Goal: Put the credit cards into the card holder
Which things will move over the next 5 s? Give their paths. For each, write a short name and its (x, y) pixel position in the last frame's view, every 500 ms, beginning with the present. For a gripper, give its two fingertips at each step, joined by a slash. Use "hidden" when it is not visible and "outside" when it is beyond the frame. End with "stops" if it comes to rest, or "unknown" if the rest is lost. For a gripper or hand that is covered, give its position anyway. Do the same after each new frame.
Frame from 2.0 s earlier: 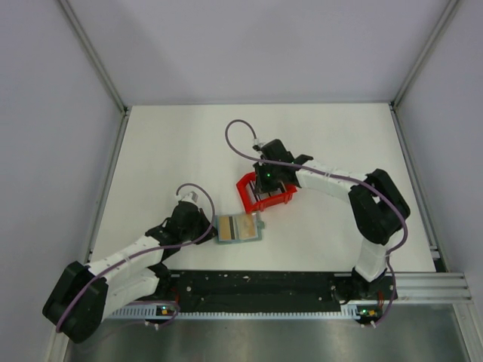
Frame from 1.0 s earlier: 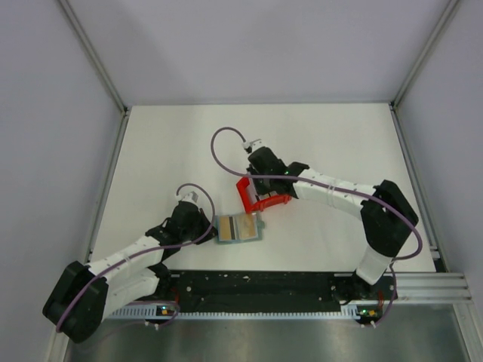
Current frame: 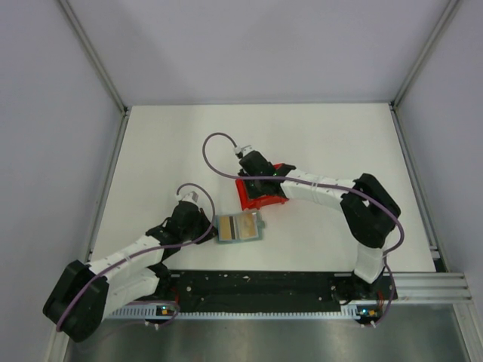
grey card with black stripe: (250, 187) (250, 186) (249, 183) (244, 177) (250, 158) (257, 143) (257, 198) (247, 227) (238, 219) (232, 211) (234, 212)
robot's right gripper: (248, 192)/(249, 192) (249, 188)/(249, 188) (250, 181)/(250, 181) (251, 177)/(251, 177) (255, 165)/(255, 165) (263, 147)/(263, 147) (263, 199)/(263, 199) (254, 232)/(254, 232) (242, 224)/(242, 224) (235, 216)/(235, 216) (236, 219)/(236, 219)

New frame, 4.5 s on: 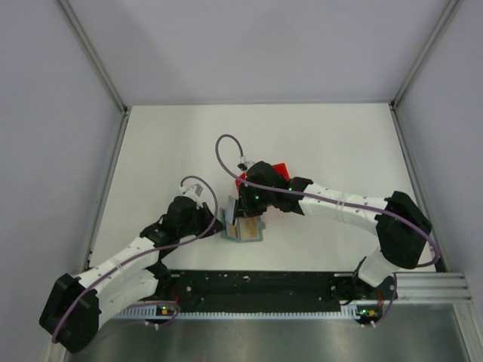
pale green card holder: (242, 226) (242, 226) (242, 226) (242, 226) (241, 227) (238, 229) (238, 229) (238, 229) (244, 232) (249, 243) (249, 243)
grey card with black stripe: (232, 210) (234, 212) (236, 213) (243, 214) (246, 219) (244, 230) (239, 229) (244, 224) (253, 238) (253, 244) (253, 245)
robot's left gripper: (225, 227)/(225, 227) (225, 227)/(225, 227) (225, 227)/(225, 227) (225, 227)/(225, 227) (221, 229)/(221, 229) (217, 233)/(217, 233) (217, 233)/(217, 233) (218, 232)/(218, 232) (223, 233)/(223, 233) (229, 241)/(229, 241) (230, 242)/(230, 242)
robot's right gripper: (235, 216)/(235, 216) (236, 219)/(236, 219) (240, 220)/(240, 220) (247, 217)/(247, 217) (246, 225)/(246, 225) (249, 233)/(249, 233) (245, 233)/(245, 233) (248, 227)/(248, 227) (259, 244)/(259, 244) (257, 247)/(257, 247) (257, 248)/(257, 248)

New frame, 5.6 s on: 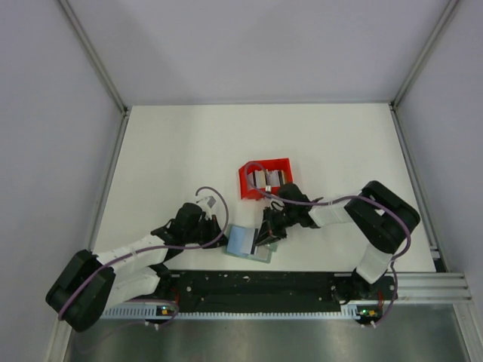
grey card with black stripe: (250, 241) (253, 242) (254, 244) (251, 243) (245, 242) (244, 241) (244, 241) (242, 239) (241, 239) stops
robot's right gripper: (255, 244)/(255, 244) (258, 245)/(258, 245) (260, 248)/(260, 248) (257, 246)/(257, 246) (251, 246)/(251, 246) (247, 243)/(251, 243) (250, 238)/(257, 238) (241, 241)/(248, 241) (238, 234)/(245, 234) (242, 239)/(250, 240) (237, 240)/(245, 241)

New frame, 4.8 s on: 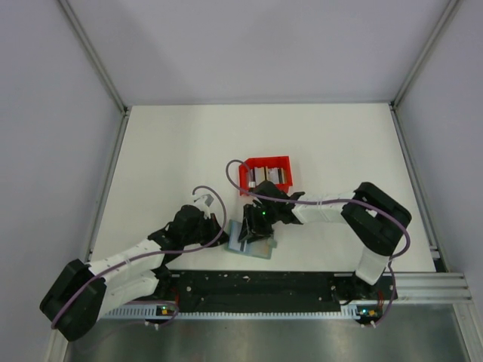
pale green card holder: (250, 239) (249, 237) (248, 236) (247, 234) (245, 232) stops
robot's left gripper: (231, 238)/(231, 238) (230, 238)/(230, 238) (230, 235)/(230, 235) (229, 234)/(229, 234) (229, 229)/(229, 229) stops
robot's right gripper: (239, 241)/(246, 241) (239, 239)/(247, 240) (249, 224)/(259, 223) (261, 231)/(271, 229) (274, 229)/(287, 229) (268, 233)/(279, 234) (250, 226)/(263, 224) (256, 233)/(267, 231) (259, 232)/(267, 230) (270, 233)/(275, 232) (272, 233)/(276, 232)

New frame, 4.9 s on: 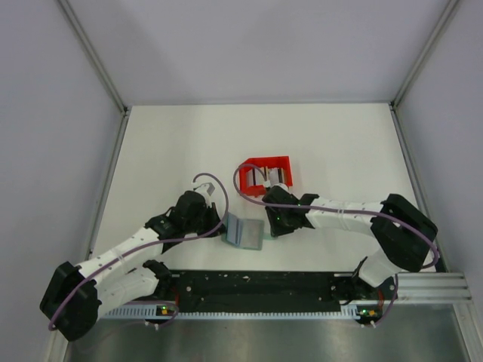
robot's right gripper: (273, 233)/(277, 232) (256, 222)/(263, 220) (232, 225)/(240, 224) (233, 227)/(240, 226) (232, 227)/(237, 226) (235, 223)/(241, 221) (236, 221)/(245, 218) (256, 189)/(265, 189) (258, 177)/(268, 177) (258, 172)/(267, 172) (266, 173)/(280, 173)

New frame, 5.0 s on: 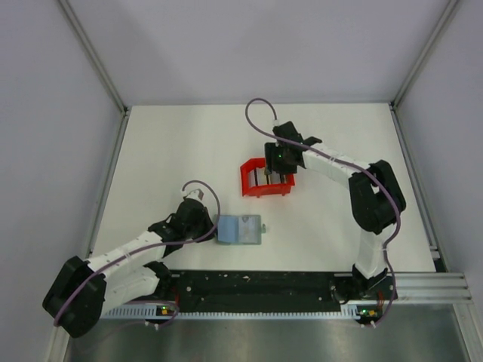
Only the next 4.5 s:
red plastic bin: (268, 176) (271, 176) (273, 177) (270, 178) (260, 185) (250, 191) (251, 191) (252, 190) (259, 186) (265, 182)
robot's right gripper: (267, 173)/(280, 173) (262, 172)/(282, 172) (265, 172)/(288, 169) (260, 179)/(277, 178) (248, 180)/(264, 179) (232, 189)/(248, 186) (223, 193)/(239, 189) (228, 197)/(242, 192) (248, 192)/(258, 185) (251, 193)/(265, 186)

